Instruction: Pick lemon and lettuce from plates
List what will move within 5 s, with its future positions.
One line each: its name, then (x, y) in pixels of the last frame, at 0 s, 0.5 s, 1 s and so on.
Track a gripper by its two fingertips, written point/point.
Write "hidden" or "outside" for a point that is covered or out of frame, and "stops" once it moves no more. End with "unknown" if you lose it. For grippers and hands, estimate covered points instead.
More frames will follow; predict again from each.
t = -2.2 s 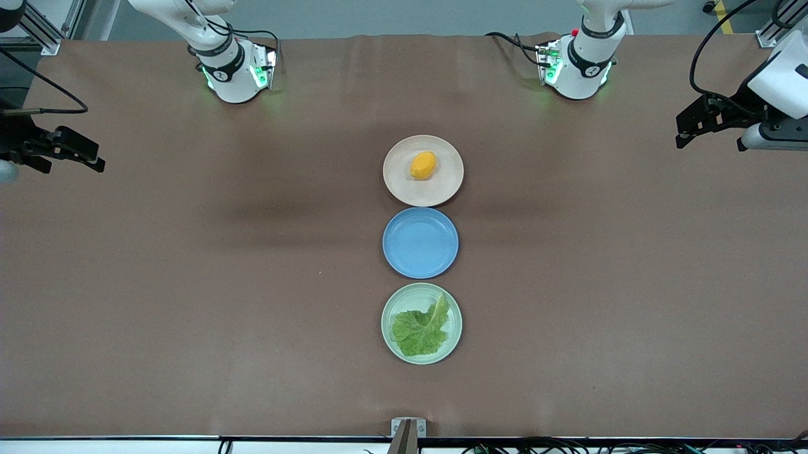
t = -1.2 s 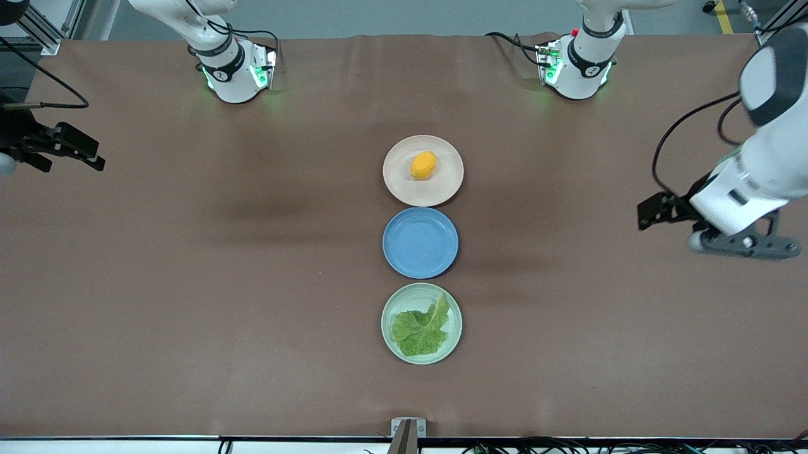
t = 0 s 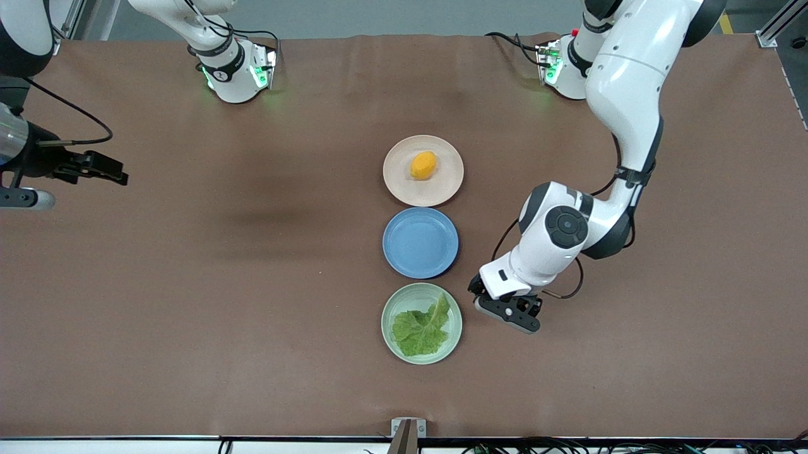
yellow lemon: (423, 165) (423, 165) (423, 165) (423, 165) (423, 165) (423, 168) (423, 168) (380, 196) (308, 230) (229, 255) (215, 265)
green lettuce leaf: (420, 328) (420, 328) (420, 328) (420, 328) (418, 330) (423, 339) (458, 353) (511, 326) (549, 300) (566, 281) (573, 274)
robot's left gripper: (475, 301)/(510, 318) (442, 309)/(470, 326) (422, 308)/(442, 321) (426, 312)/(437, 319) (431, 316)/(434, 318) (439, 327)/(441, 328) (473, 330)/(476, 331) (532, 302)/(534, 303) (563, 277)/(566, 277) (575, 257)/(578, 258) (584, 253)/(588, 254)
robot's right gripper: (79, 179)/(125, 180) (176, 169)/(216, 179) (310, 151)/(346, 164) (375, 149)/(408, 162) (396, 160)/(423, 176) (407, 162)/(432, 179) (416, 164)/(432, 175) (393, 182)/(411, 192) (300, 226)/(322, 232) (215, 249)/(237, 251) (210, 263)/(231, 264)

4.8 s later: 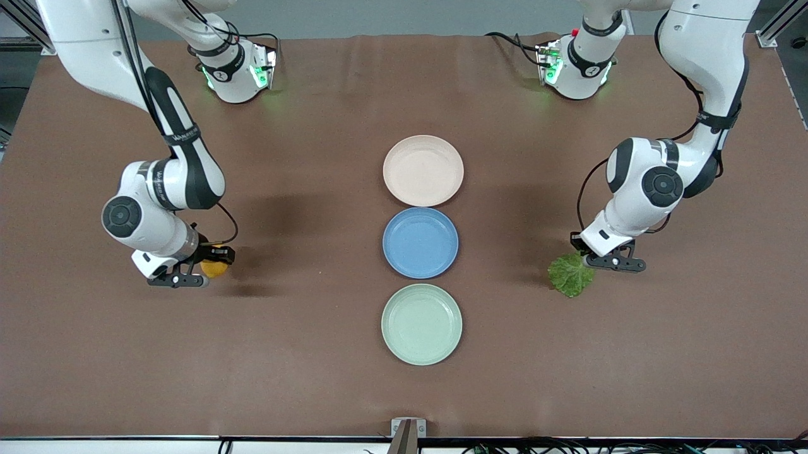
green lettuce leaf: (571, 274) (578, 274) (585, 274) stops
robot's left gripper: (582, 253)/(585, 254) (596, 256)/(600, 256) (592, 256)/(603, 258) (605, 274)/(643, 277) (641, 276)/(686, 277) (678, 261)/(732, 263) (707, 234)/(767, 235) (701, 171)/(758, 172) (683, 141)/(737, 144) (679, 139)/(733, 142) (676, 138)/(730, 142)
robot's right gripper: (206, 260)/(227, 260) (213, 265)/(233, 265) (216, 265)/(236, 266) (205, 272)/(237, 272) (163, 267)/(200, 268) (89, 236)/(134, 237) (48, 229)/(97, 231) (51, 218)/(100, 219) (62, 190)/(108, 191) (55, 170)/(104, 171) (49, 163)/(98, 164)

